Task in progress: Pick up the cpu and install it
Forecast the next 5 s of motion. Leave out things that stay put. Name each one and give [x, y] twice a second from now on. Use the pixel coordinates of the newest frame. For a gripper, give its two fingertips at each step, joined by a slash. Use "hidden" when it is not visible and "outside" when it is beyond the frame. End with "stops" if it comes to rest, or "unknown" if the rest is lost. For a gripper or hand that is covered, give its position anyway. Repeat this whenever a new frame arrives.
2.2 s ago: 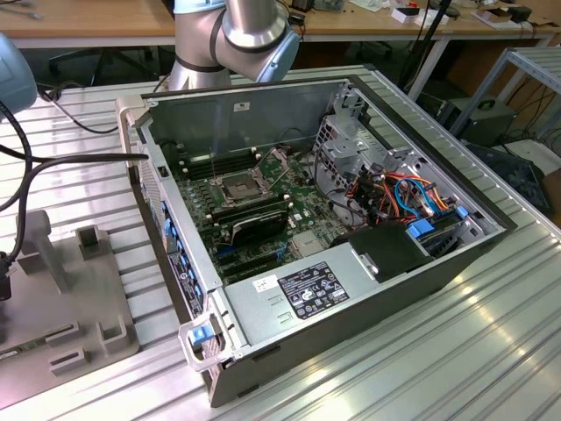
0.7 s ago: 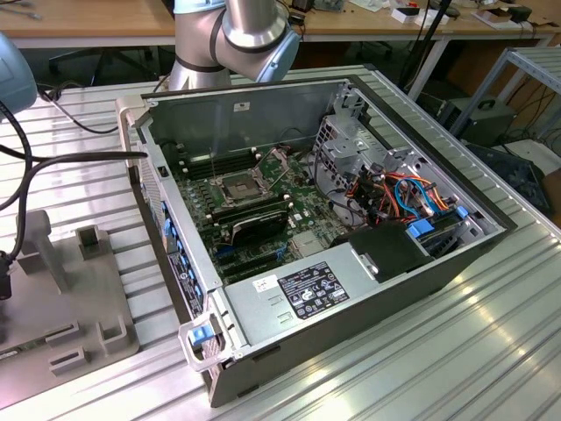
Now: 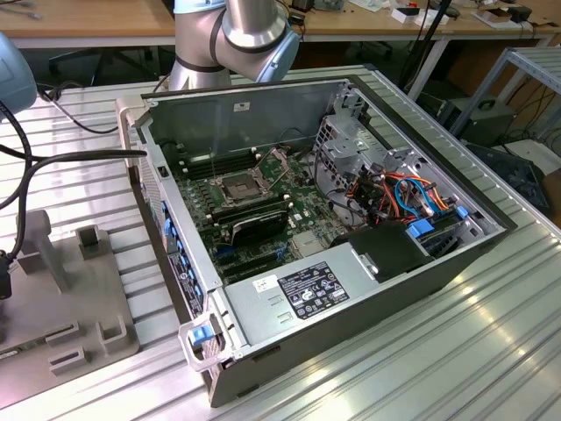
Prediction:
gripper: [1, 314]/outside outside outside outside outside outside outside outside outside outside outside

